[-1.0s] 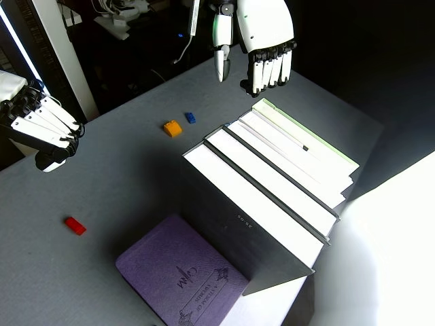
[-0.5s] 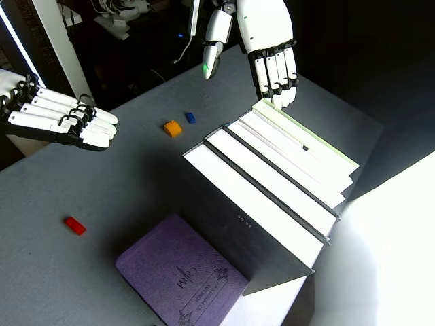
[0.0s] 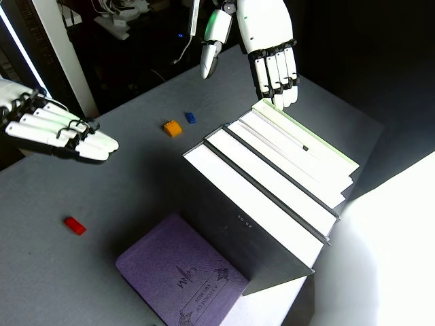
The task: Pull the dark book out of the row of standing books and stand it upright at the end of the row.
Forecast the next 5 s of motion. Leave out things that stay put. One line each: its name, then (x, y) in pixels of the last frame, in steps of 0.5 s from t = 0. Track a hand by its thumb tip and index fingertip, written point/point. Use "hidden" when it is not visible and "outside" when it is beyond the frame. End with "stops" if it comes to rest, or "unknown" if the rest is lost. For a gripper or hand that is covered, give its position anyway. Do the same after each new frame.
dark hardcover book: (250, 206) (250, 206) (250, 206) (250, 206) (249, 205) (244, 199) (240, 194) (233, 187) (220, 176) (206, 165) (200, 168)
left robot hand: (54, 119)/(118, 145) (58, 76)/(126, 115) (105, 73)/(185, 97) (131, 81)/(216, 108) (150, 87)/(239, 116) (144, 88)/(230, 117) (139, 89)/(222, 118) (131, 89)/(210, 117) (112, 88)/(184, 113) (94, 87)/(159, 109) (95, 103)/(148, 132)

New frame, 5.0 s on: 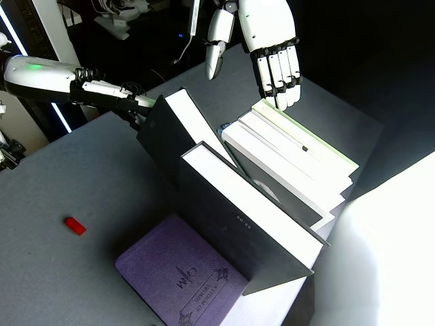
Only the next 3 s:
dark hardcover book: (200, 168) (198, 174) (197, 177) (196, 180) stops
left robot hand: (95, 103)/(148, 132) (97, 115)/(148, 147) (81, 101)/(136, 138) (65, 87)/(124, 129) (49, 73)/(112, 120) (68, 75)/(108, 125) (75, 86)/(89, 139)
right robot hand: (210, 79)/(274, 111) (210, 79)/(274, 111) (210, 79)/(274, 111) (211, 79)/(274, 111) (211, 79)/(274, 111) (211, 79)/(271, 109) (217, 80)/(255, 103)

